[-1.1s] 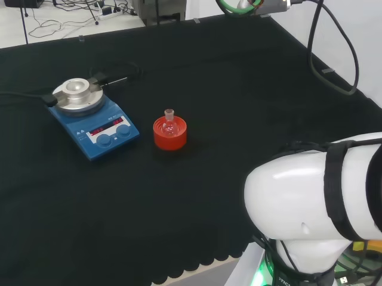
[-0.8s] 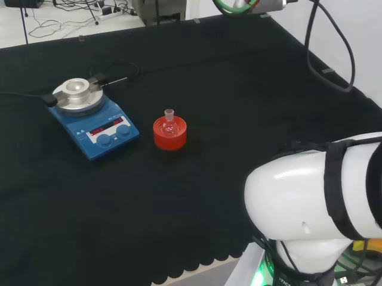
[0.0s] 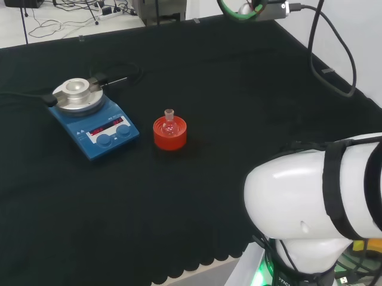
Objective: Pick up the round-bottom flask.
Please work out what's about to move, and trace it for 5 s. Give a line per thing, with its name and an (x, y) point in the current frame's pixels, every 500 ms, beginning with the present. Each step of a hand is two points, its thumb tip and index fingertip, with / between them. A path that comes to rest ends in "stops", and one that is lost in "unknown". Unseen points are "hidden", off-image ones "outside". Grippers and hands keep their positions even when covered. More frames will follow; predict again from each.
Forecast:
five-fingered robot hand: outside outside (208, 32)/(215, 23) (200, 70)/(206, 56) (189, 95)/(196, 76) (176, 107)/(183, 87) (168, 111)/(175, 90) (166, 113)/(173, 94) (166, 114)/(173, 97) (165, 116)/(172, 100) (164, 120)/(171, 104)

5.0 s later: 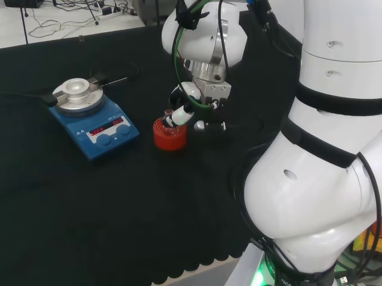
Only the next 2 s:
round-bottom glass flask: (169, 124) (170, 124) (170, 123) (170, 117) (170, 111)
five-fingered robot hand: (164, 120)/(171, 104) (164, 120)/(169, 107) (164, 119)/(168, 110) (164, 114)/(167, 105) (164, 108)/(167, 99)

